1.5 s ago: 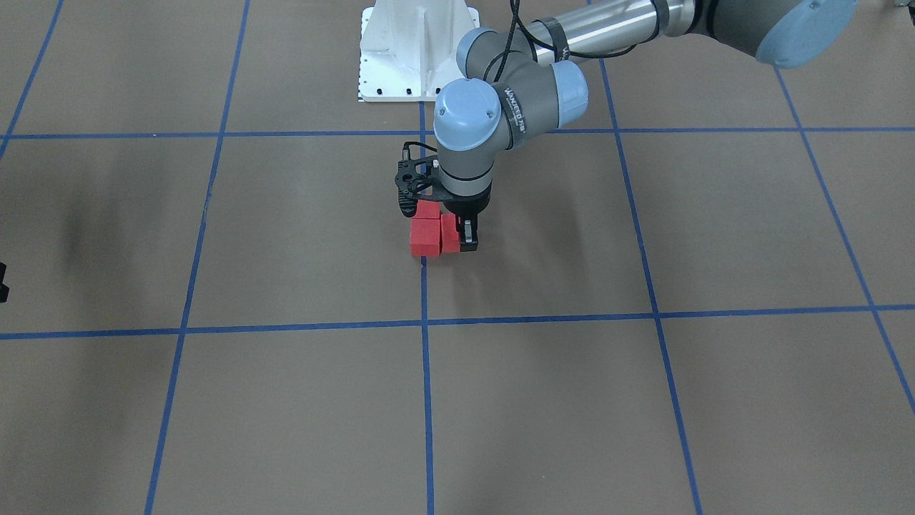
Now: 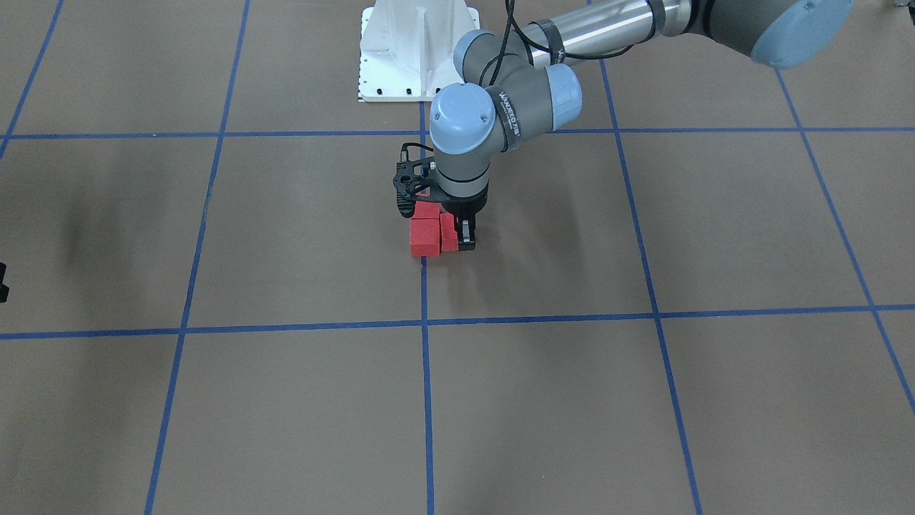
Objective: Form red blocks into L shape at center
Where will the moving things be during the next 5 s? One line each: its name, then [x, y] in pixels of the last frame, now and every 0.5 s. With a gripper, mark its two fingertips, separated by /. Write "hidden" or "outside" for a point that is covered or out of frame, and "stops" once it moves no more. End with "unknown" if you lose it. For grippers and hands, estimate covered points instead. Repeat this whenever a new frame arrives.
robot's left gripper: [464, 249]/[463, 223] [465, 250]/[463, 224] [464, 250]/[462, 224] [464, 251]/[462, 225] [462, 253]/[460, 228] [461, 257]/[460, 227] [462, 262]/[460, 218] [458, 258]/[456, 215] [466, 264]/[462, 218] [573, 307]/[554, 260] [747, 302]/[697, 264]

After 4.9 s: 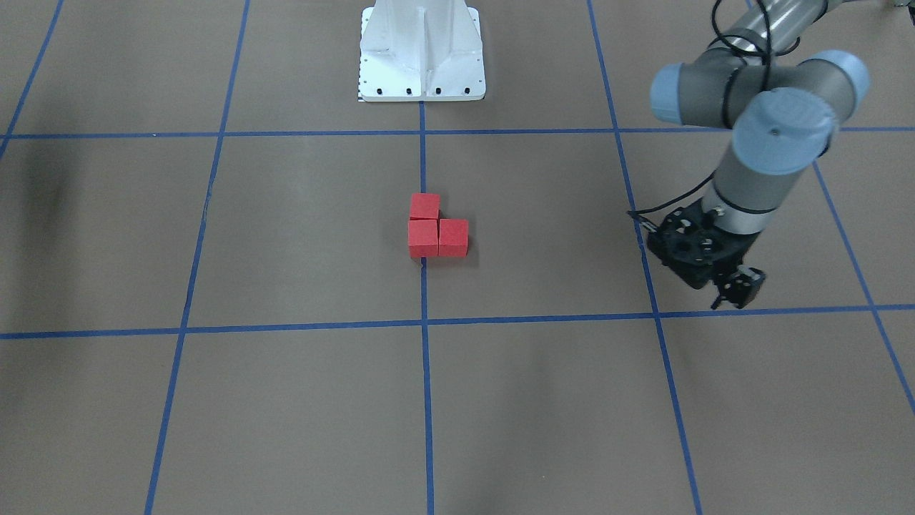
robot's left gripper: [727, 305]/[680, 266] [902, 261]/[839, 236] outside outside stops

